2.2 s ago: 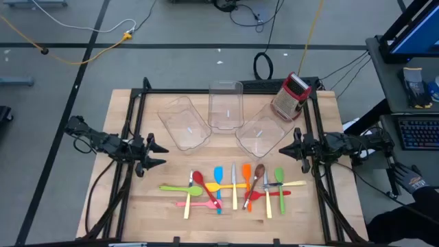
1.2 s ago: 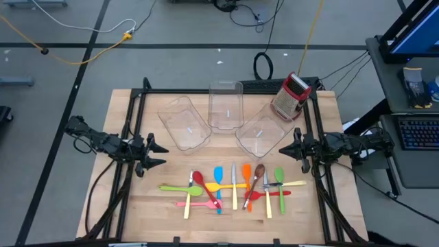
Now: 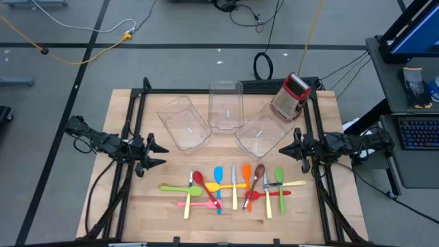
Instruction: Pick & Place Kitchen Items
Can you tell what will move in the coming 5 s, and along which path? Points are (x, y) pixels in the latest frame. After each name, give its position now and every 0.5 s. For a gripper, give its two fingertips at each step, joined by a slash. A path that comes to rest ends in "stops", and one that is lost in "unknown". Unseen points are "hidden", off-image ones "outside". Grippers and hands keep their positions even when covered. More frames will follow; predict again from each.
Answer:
robot's left gripper: (169, 152)/(166, 162) (169, 152)/(166, 162) (169, 152)/(166, 162) (169, 151)/(166, 161) (163, 136)/(160, 143) (171, 152)/(172, 158) (167, 165)/(170, 175) (168, 177)/(169, 186) (170, 177)/(173, 185) (178, 179)/(179, 189) (176, 185)/(177, 195)

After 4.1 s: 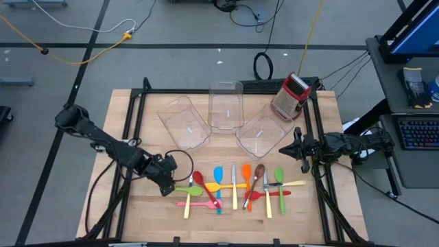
lime green spoon: (182, 190) (182, 190) (182, 190) (182, 190) (181, 189) (180, 190) (180, 191) (186, 187) (199, 177) (213, 167) (198, 138)
robot's left gripper: (172, 175)/(175, 183) (178, 180)/(179, 190) (175, 185)/(176, 196) (176, 184)/(177, 194) (177, 185)/(176, 191) (175, 189)/(175, 190) (168, 192)/(168, 193) (179, 196)/(179, 197) (198, 197)/(199, 198) (213, 172)/(213, 172) (198, 138)/(198, 137)

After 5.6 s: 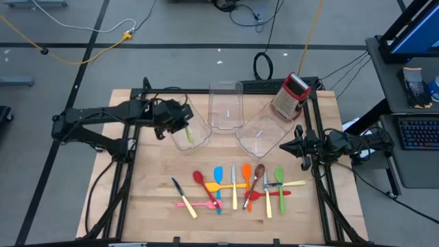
robot's left gripper: (187, 124)/(188, 124) (191, 126)/(192, 125) (191, 128)/(192, 128) (191, 130)/(192, 129) (190, 129)/(192, 128) (190, 129)/(192, 128) (189, 134)/(195, 131) (190, 128)/(199, 123) (201, 122)/(210, 119) (212, 134)/(219, 135) (216, 136)/(223, 141)

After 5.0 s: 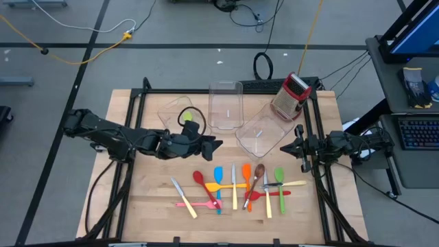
robot's left gripper: (216, 136)/(223, 141) (216, 149)/(221, 156) (207, 153)/(210, 162) (192, 155)/(193, 164) (186, 156)/(186, 166) (178, 155)/(175, 166) (178, 152)/(175, 162) (178, 151)/(176, 162) (177, 156)/(173, 167) (178, 153)/(174, 164) (178, 153)/(174, 164)
robot's right gripper: (280, 149)/(280, 149) (280, 150)/(280, 149) (276, 152)/(276, 152) (270, 156)/(270, 156) (262, 162)/(262, 162) (256, 173)/(256, 173) (266, 188)/(266, 188) (265, 189)/(265, 189) (254, 197)/(254, 197) (256, 200)/(256, 200) (253, 201)/(253, 201)

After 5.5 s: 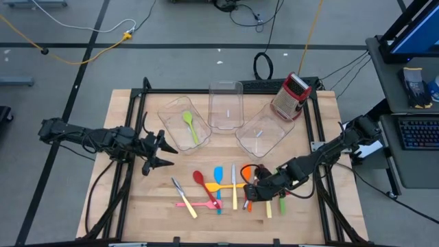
robot's right gripper: (253, 201)/(253, 201) (251, 199)/(251, 199) (251, 199)/(251, 199) (250, 195)/(250, 195) (249, 193)/(249, 193) (248, 191)/(251, 190) (248, 190)/(254, 192) (246, 193)/(252, 194) (243, 197)/(250, 199) stops

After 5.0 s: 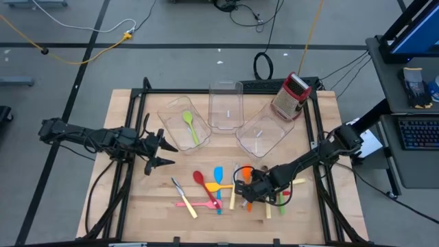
robot's right gripper: (243, 197)/(249, 199) (244, 197)/(250, 198) (246, 197)/(248, 198) (249, 196)/(250, 197) (255, 198)/(255, 198) (258, 196)/(258, 196) (253, 195)/(253, 195) (256, 194)/(256, 194) (261, 191)/(261, 191) (251, 197)/(256, 198) (252, 203)/(259, 205)

